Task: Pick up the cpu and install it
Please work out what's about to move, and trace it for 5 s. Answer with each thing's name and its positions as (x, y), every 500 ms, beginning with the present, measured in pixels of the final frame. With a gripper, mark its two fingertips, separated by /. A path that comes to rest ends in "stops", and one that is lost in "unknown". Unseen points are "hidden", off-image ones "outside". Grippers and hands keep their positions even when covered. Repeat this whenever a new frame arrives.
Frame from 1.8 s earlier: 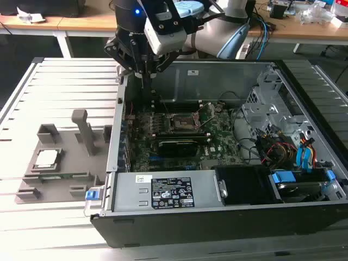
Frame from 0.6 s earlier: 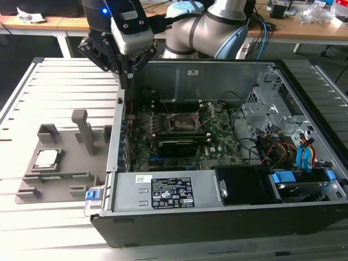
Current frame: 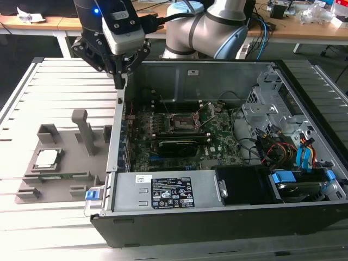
gripper: (125, 96)/(125, 96) (118, 96)/(118, 96) (113, 96)/(113, 96) (108, 97)/(107, 97) (101, 97)/(101, 97) (96, 97)/(96, 97) (90, 97)/(90, 97) (82, 98)/(82, 98) (76, 98)/(76, 98) (70, 98)/(70, 98) (67, 98)/(67, 98)

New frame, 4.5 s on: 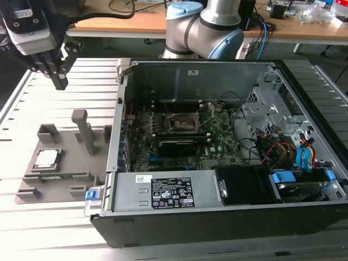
gripper: (70, 98)/(70, 98) (67, 98)/(67, 98) (63, 98)/(63, 98) (59, 98)/(58, 98) (53, 99)/(52, 99) (47, 99)/(47, 99) (44, 99)/(44, 99) (42, 99)/(42, 99) (38, 102)/(38, 102) (34, 106)/(33, 106) (30, 108)/(29, 108)

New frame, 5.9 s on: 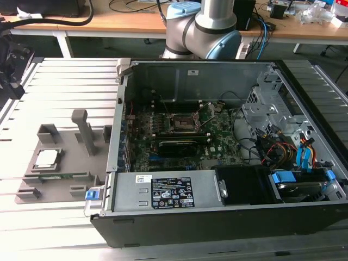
gripper: (30, 108)/(29, 108) (30, 108)/(29, 108) (42, 107)/(15, 107) (44, 106)/(12, 107) (45, 106)/(12, 107) (45, 107)/(12, 108) (45, 108)/(13, 108) (46, 108)/(13, 109) (47, 110)/(14, 111) (47, 111)/(15, 113) (48, 113)/(16, 114)

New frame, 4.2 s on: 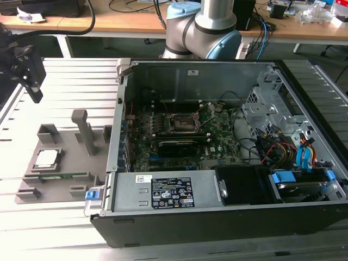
gripper: (47, 111)/(15, 112) (48, 112)/(15, 113) (48, 113)/(16, 115) (50, 115)/(18, 117) (49, 117)/(17, 119) (47, 118)/(16, 120) (48, 120)/(16, 122) (48, 123)/(17, 125) (48, 125)/(17, 127) (48, 127)/(17, 129) (49, 129)/(19, 131)

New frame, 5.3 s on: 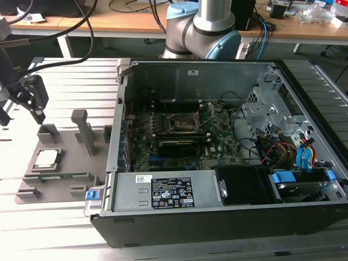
gripper: (49, 130)/(19, 131) (51, 132)/(21, 134) (52, 134)/(22, 136) (53, 137)/(24, 138) (55, 140)/(26, 142) (55, 143)/(27, 145) (56, 145)/(28, 146) (57, 146)/(30, 148) (58, 147)/(31, 149) (60, 150)/(33, 151) (61, 152)/(35, 154)

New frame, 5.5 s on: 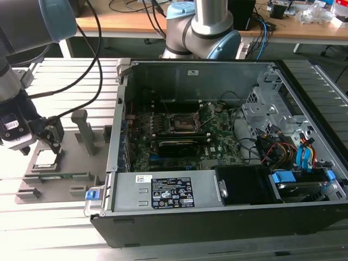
gripper: (63, 155)/(37, 157) (63, 157)/(37, 159) (64, 159)/(38, 161) (65, 161)/(40, 163) (66, 162)/(40, 164) (67, 163)/(42, 165) (67, 163)/(42, 165) (67, 163)/(44, 166) (65, 164)/(46, 166) stops

